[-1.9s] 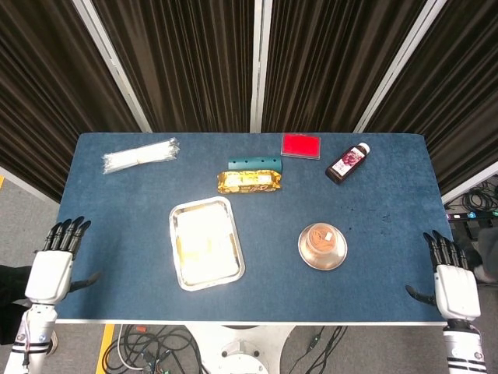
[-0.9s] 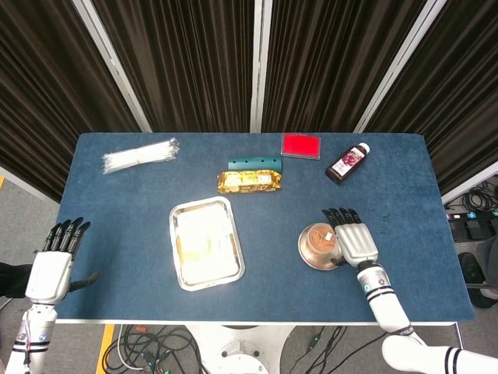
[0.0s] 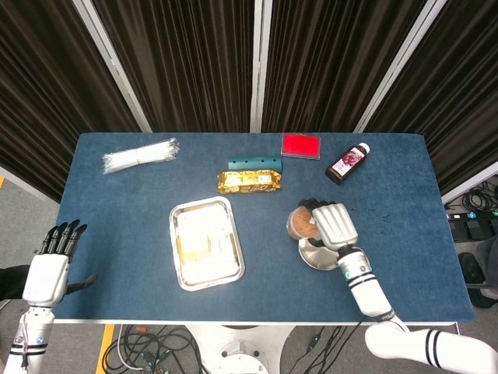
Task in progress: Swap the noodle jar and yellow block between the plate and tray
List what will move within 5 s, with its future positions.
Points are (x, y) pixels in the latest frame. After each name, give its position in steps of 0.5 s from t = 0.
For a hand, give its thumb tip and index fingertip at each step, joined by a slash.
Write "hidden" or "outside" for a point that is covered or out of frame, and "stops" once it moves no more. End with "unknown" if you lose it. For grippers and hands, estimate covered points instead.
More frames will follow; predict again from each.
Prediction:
clear noodle jar: (302, 223) (272, 216) (259, 222) stops
yellow block: (195, 244) (195, 244) (195, 244) (195, 244) (195, 244) (195, 244) (203, 243) (248, 254) (277, 269) (282, 271) (282, 271)
left robot hand: (97, 275)/(86, 225) (94, 277)/(84, 226) (94, 278)/(84, 227) (113, 275)/(105, 224) (168, 269)/(168, 216) (189, 264)/(193, 214) (204, 256)/(207, 218) (249, 269)/(258, 233) (275, 285)/(287, 245) (269, 291)/(290, 243) (246, 255)/(262, 203)
right robot hand: (308, 240)/(300, 204) (278, 232)/(265, 197) (268, 236)/(255, 200) (296, 232)/(285, 184) (373, 234)/(382, 178) (383, 234)/(393, 179) (392, 233)/(407, 177) (410, 228)/(437, 175) (418, 226)/(451, 173) stops

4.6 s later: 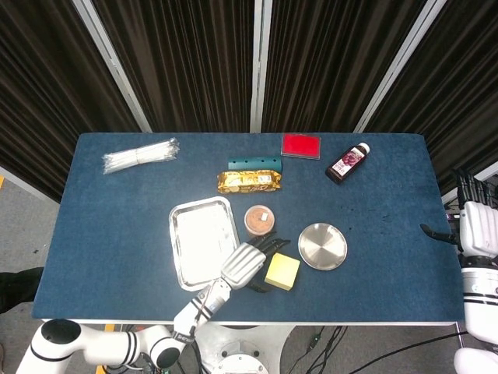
clear noodle jar: (259, 222) (259, 222) (259, 222) (261, 221) (243, 220) (214, 221) (212, 225) stops
yellow block: (282, 271) (282, 271) (282, 271) (282, 271) (282, 271) (282, 271) (282, 271) (282, 271) (282, 271) (281, 271) (287, 261)
left robot hand: (267, 291)/(289, 242) (240, 246)/(255, 193) (255, 243)/(274, 198) (257, 239)/(274, 202) (241, 236)/(255, 204) (212, 239)/(223, 200) (184, 243)/(193, 193) (140, 245)/(140, 191) (122, 249)/(115, 198) (117, 249)/(109, 198) (113, 250)/(104, 198)
right robot hand: (421, 225)/(455, 172) (419, 225)/(454, 172) (423, 225)/(457, 172) (424, 226)/(460, 173) (420, 226)/(455, 174) (410, 227)/(439, 174) (392, 236)/(408, 181) (347, 261)/(336, 207) (306, 285)/(274, 239) (296, 291)/(264, 252) (301, 278)/(274, 244)

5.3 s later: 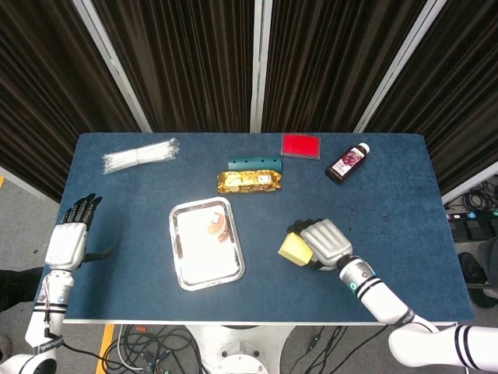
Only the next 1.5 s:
yellow block: (297, 248) (322, 247) stops
left robot hand: (111, 250)/(102, 198) (111, 250)/(101, 198) (105, 255)/(94, 202) (90, 272)/(75, 219)
right robot hand: (311, 265)/(288, 231) (334, 263)/(316, 225) (352, 265)/(343, 214) (412, 275)/(430, 221)

